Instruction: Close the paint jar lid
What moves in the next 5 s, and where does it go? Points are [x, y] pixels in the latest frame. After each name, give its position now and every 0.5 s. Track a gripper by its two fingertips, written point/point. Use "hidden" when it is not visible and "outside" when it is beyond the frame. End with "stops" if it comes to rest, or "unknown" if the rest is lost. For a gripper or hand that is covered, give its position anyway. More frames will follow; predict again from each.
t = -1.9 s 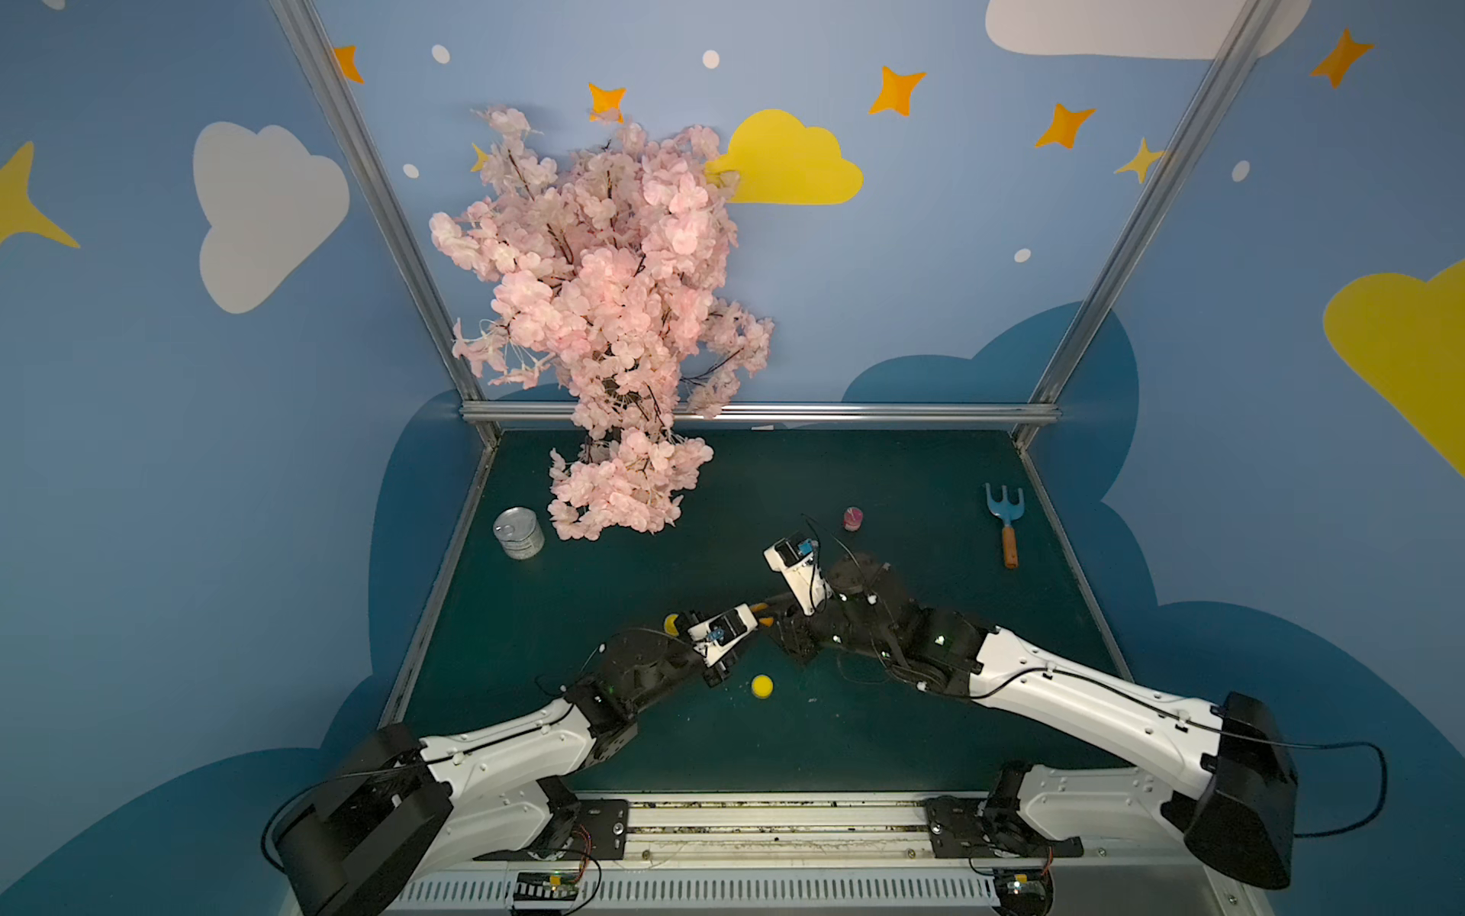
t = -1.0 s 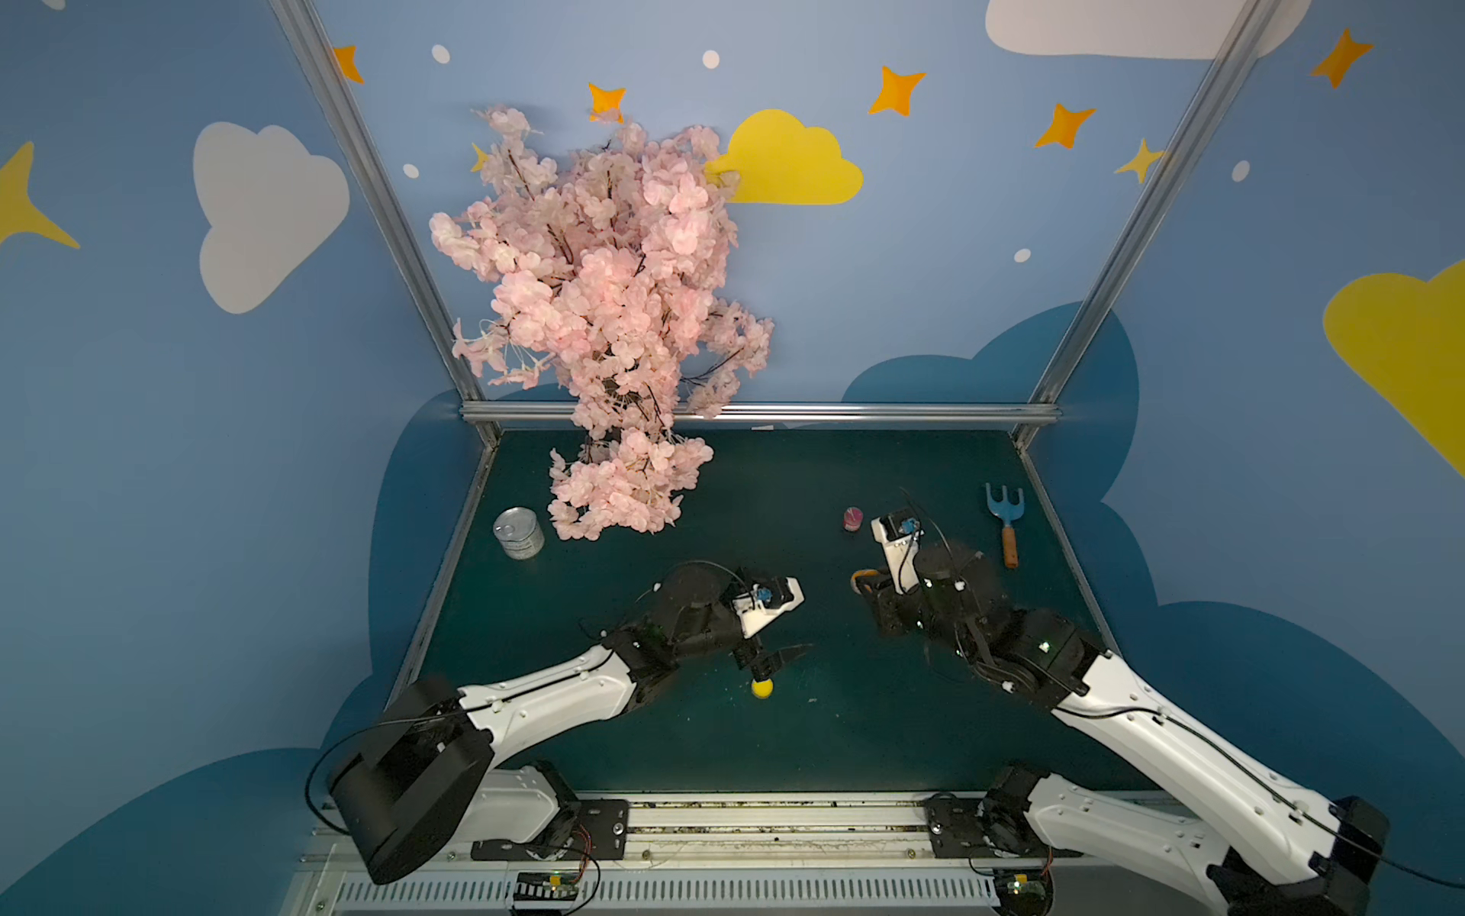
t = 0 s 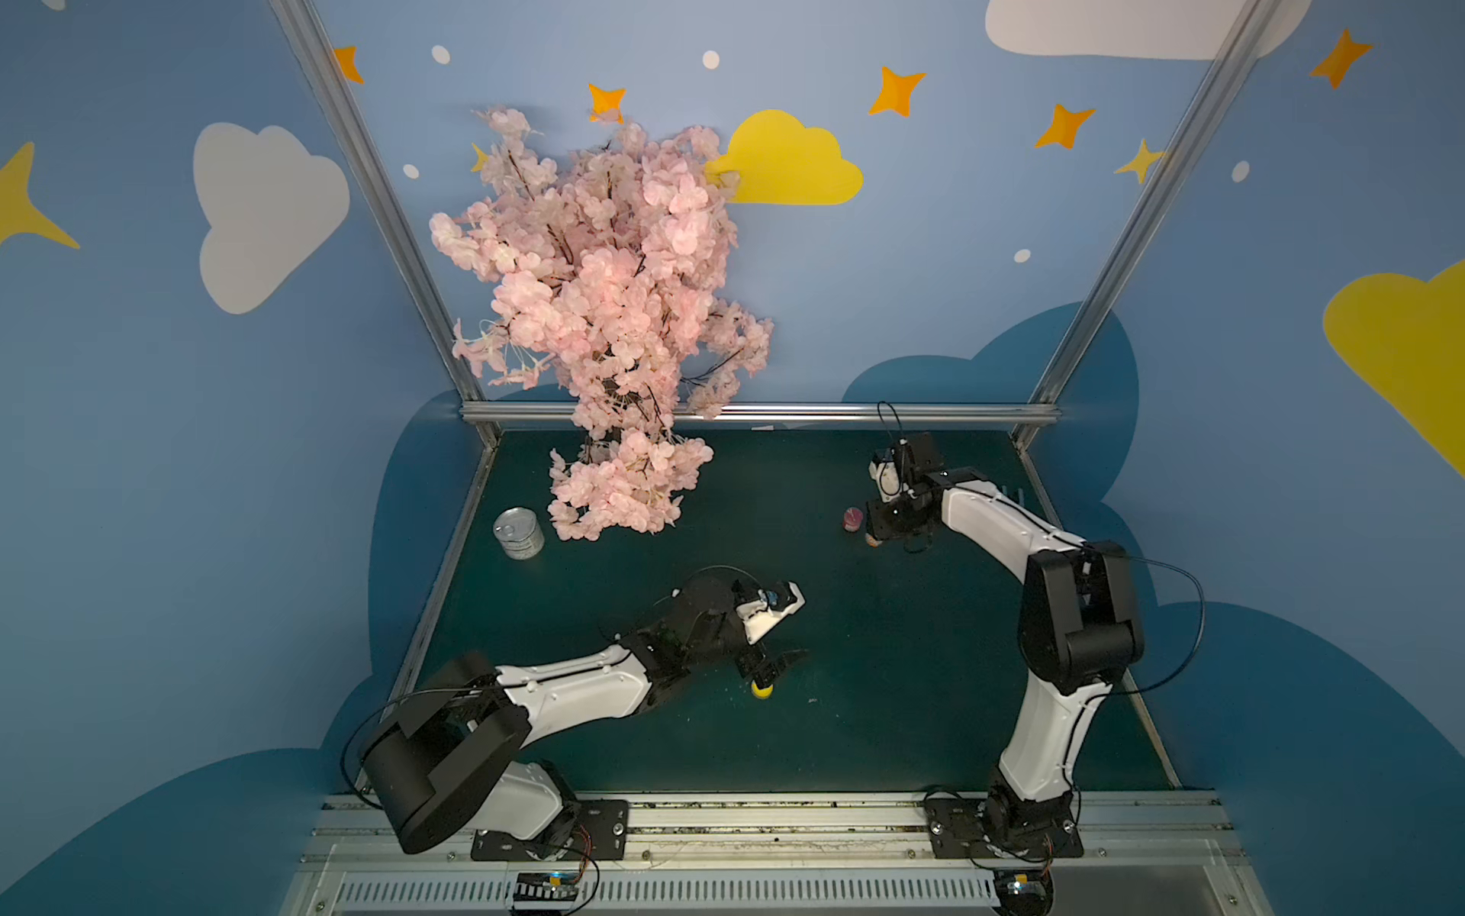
left gripper: [776, 595]/[808, 655] [775, 592]/[807, 650] [774, 589]/[806, 645] [774, 589]/[803, 646] [774, 589]/[803, 646] [774, 589]/[804, 646] [774, 590]/[805, 648] [768, 584]/[804, 639] [752, 568]/[800, 618] [730, 567]/[795, 617] [693, 570]/[759, 626]
right gripper: [868, 536]/[884, 531] [857, 542]/[875, 538] [847, 548]/[867, 544] [845, 550]/[865, 545] [845, 550]/[865, 545] [841, 550]/[869, 545] [839, 550]/[871, 545] [848, 559]/[874, 548] [872, 582]/[877, 556] [857, 638]/[853, 607] [770, 659]/[768, 627]

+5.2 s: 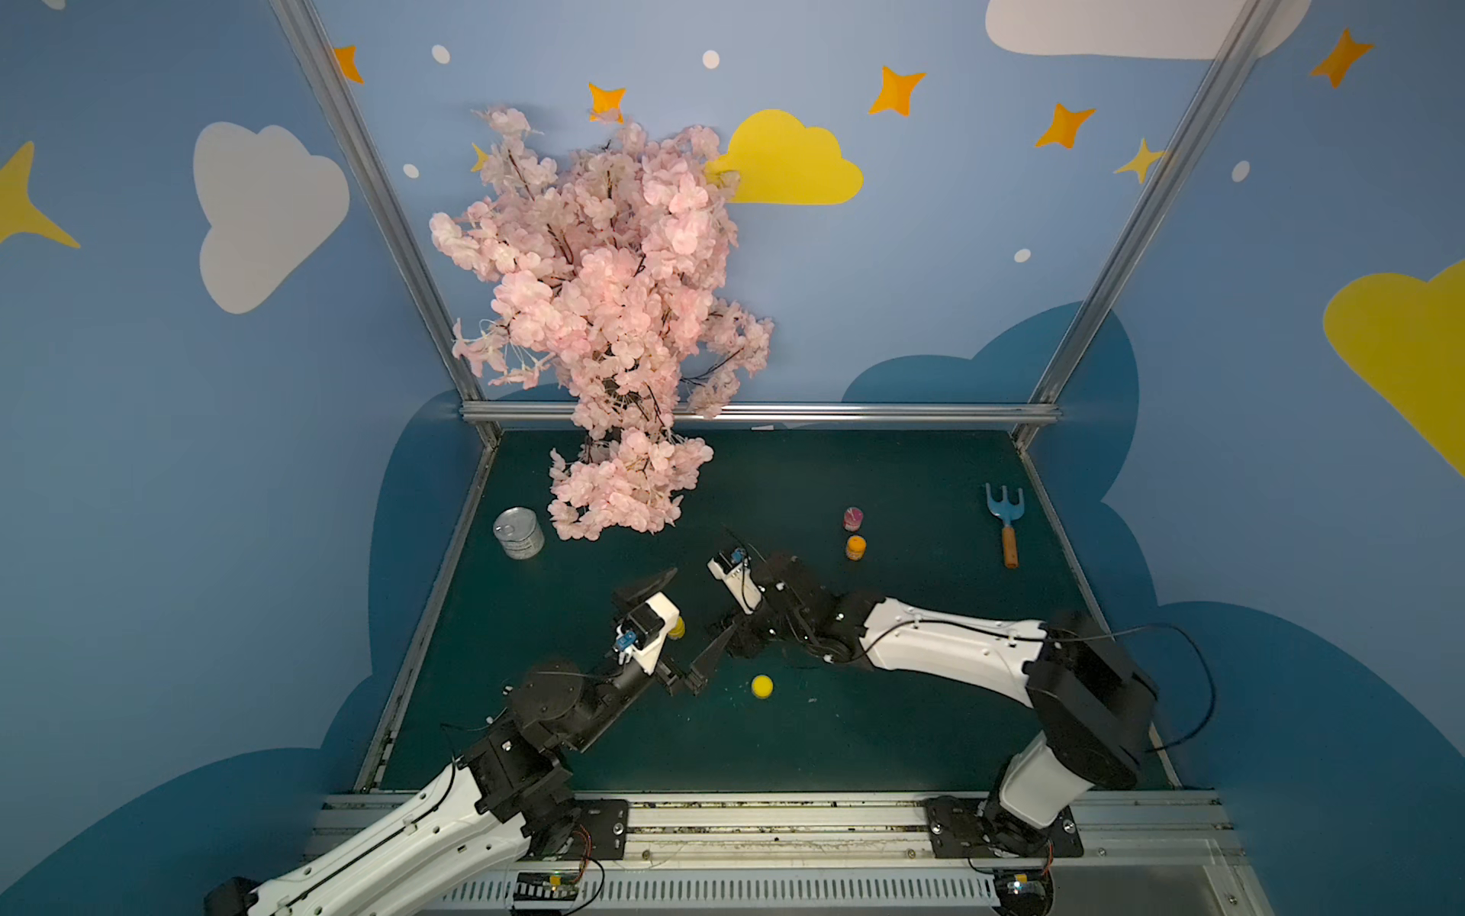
yellow paint jar: [673, 625] [673, 625] [673, 625] hidden hidden hidden hidden hidden hidden [787, 619] [777, 620]
left gripper: [675, 570]/[737, 627] [623, 570]/[691, 627] [618, 570]/[694, 618] [618, 570]/[694, 618] [620, 570]/[694, 618] [625, 571]/[700, 621] [673, 578]/[733, 633] [742, 604]/[776, 665] [754, 617]/[784, 655] [755, 613]/[789, 647] [753, 609]/[787, 643]
right gripper: [723, 653]/[723, 618] [678, 648]/[682, 614] [666, 641]/[675, 609] [666, 637]/[678, 614] [666, 634]/[680, 616] [677, 636]/[691, 618] [743, 644]/[754, 625] [793, 636]/[805, 616] [788, 633]/[800, 613] [781, 630]/[792, 609] [773, 632]/[782, 609]

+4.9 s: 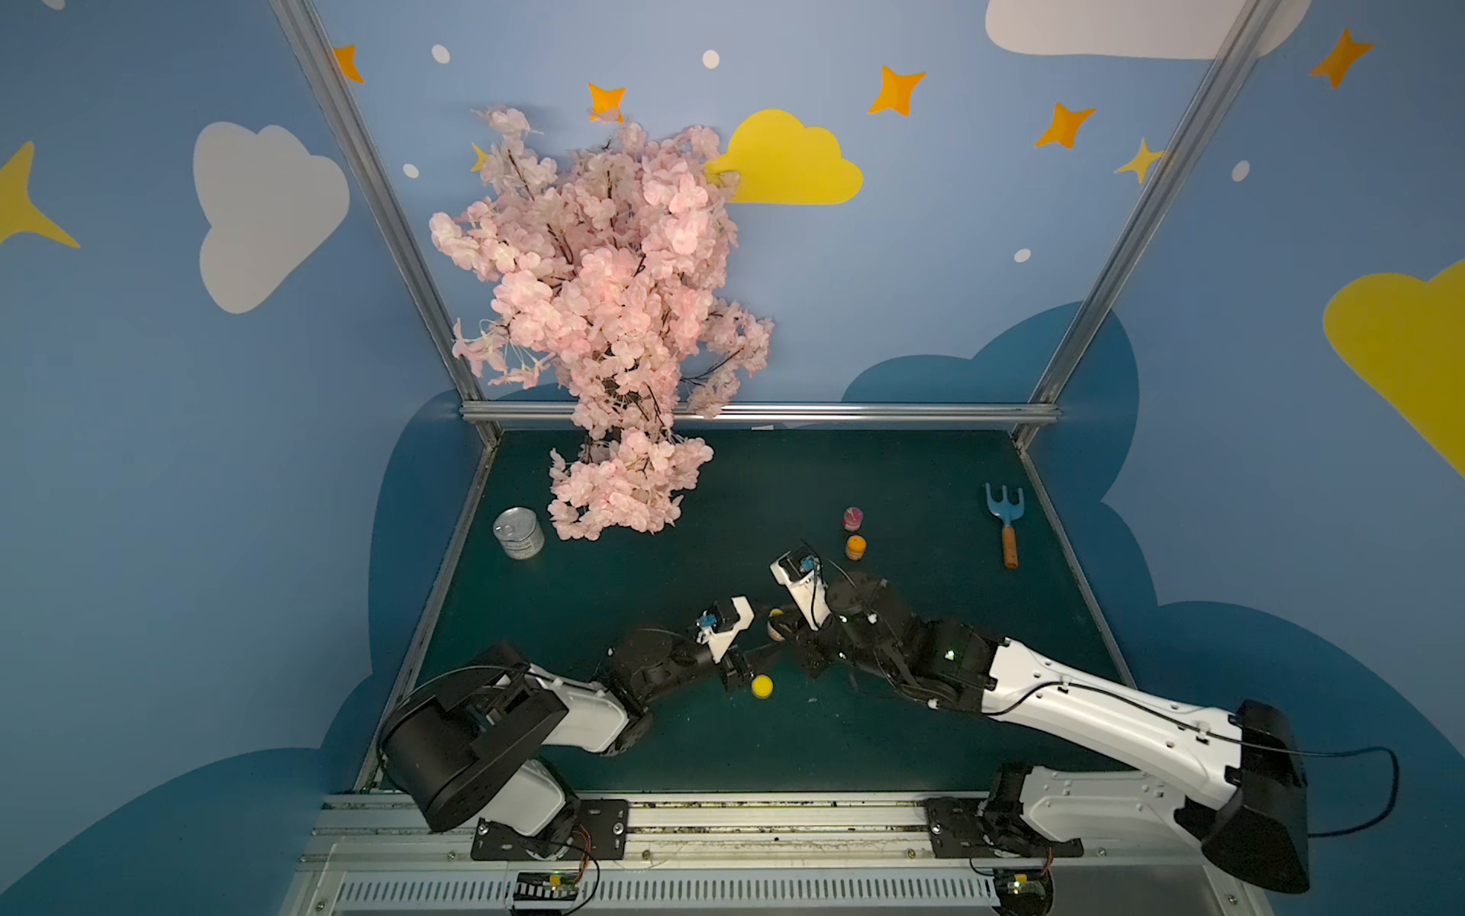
yellow paint jar: [778, 621] [774, 619] [769, 618] [760, 612] [735, 602] [721, 600] [711, 594] stops
left gripper: [753, 609]/[787, 643] [754, 610]/[783, 639] [755, 611]/[778, 634] [748, 605]/[769, 625] [723, 598]/[744, 614] [710, 595]/[731, 611] [700, 590]/[722, 606] stops
right gripper: [774, 632]/[783, 609] [770, 632]/[779, 608] [767, 632]/[776, 607] [802, 654]/[789, 621] [826, 708]/[820, 682] [779, 702]/[779, 676] [756, 699]/[764, 673] stops

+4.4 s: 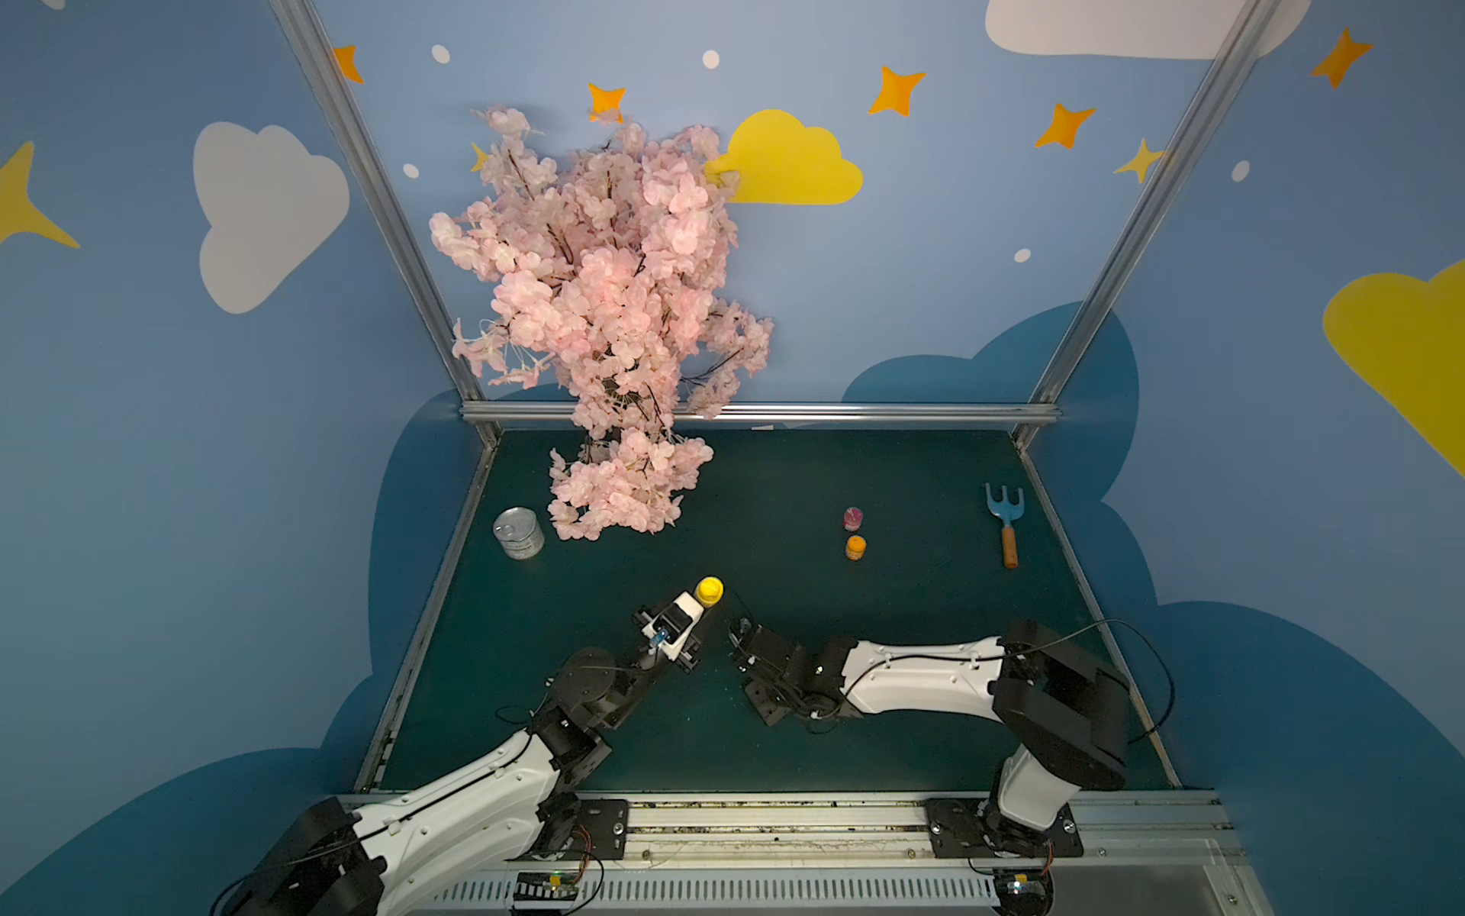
yellow paint jar: [710, 593] [710, 593] [710, 593] [711, 594] [720, 598] [743, 609] [770, 627] [792, 641] stops
left gripper: [698, 589]/[719, 605] [698, 589]/[720, 605] [698, 589]/[721, 605] [699, 589]/[722, 605] [709, 594]/[731, 610] [733, 604]/[752, 621] [763, 618]/[777, 640] [787, 630]/[797, 655] stops
right gripper: [755, 694]/[767, 678] [755, 694]/[767, 678] [755, 694]/[767, 678] [765, 692]/[777, 676] [803, 683]/[814, 666] [833, 670]/[842, 651] [822, 660]/[829, 640] [812, 652]/[819, 632] [807, 652]/[814, 630] [803, 651]/[810, 628] [796, 653]/[802, 630]

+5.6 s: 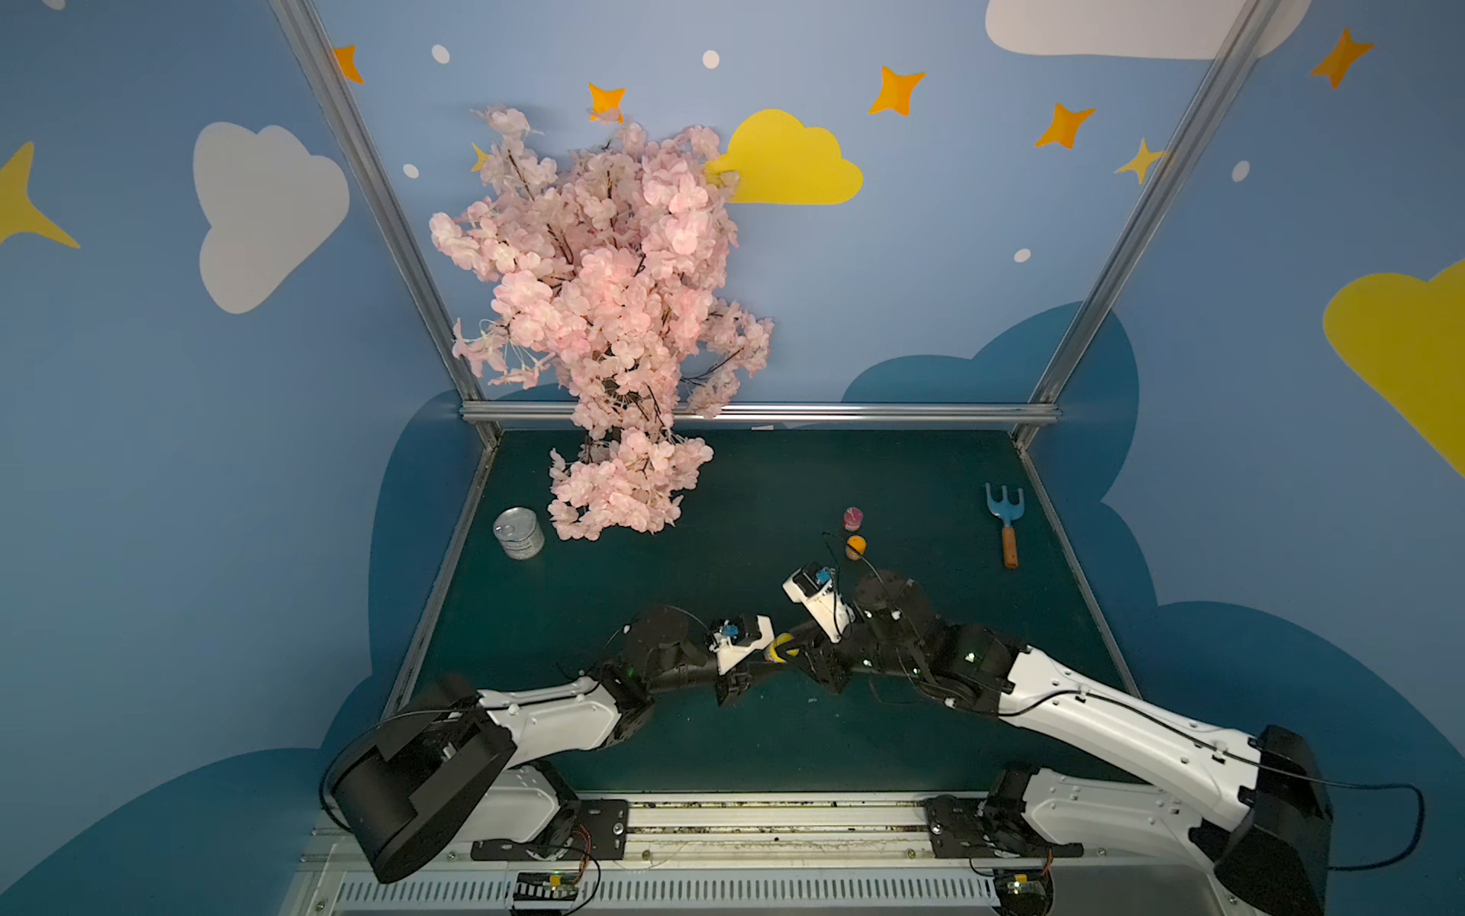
yellow paint jar: [776, 650] [771, 654] [767, 658] [762, 662] [757, 666] [752, 671] [753, 666] [774, 646] [786, 637] stops
yellow jar lid: [783, 646] [778, 650] [772, 655] [767, 660] [762, 664] [756, 668] [760, 666] hidden [791, 637] stops
left gripper: [774, 639]/[781, 664] [770, 643]/[774, 668] [766, 647]/[768, 672] [762, 650]/[762, 676] [758, 654]/[757, 679] [753, 657]/[752, 683] [755, 655]/[755, 680] [772, 635]/[780, 660] [782, 626]/[791, 651] stops
right gripper: [785, 657]/[790, 634] [781, 662]/[782, 639] [776, 666]/[774, 643] [771, 671]/[767, 648] [769, 674]/[762, 652] [766, 676]/[756, 655] [771, 676]/[760, 655] [796, 677]/[786, 649] [810, 678]/[803, 656] [814, 666]/[807, 640] [802, 657]/[803, 629]

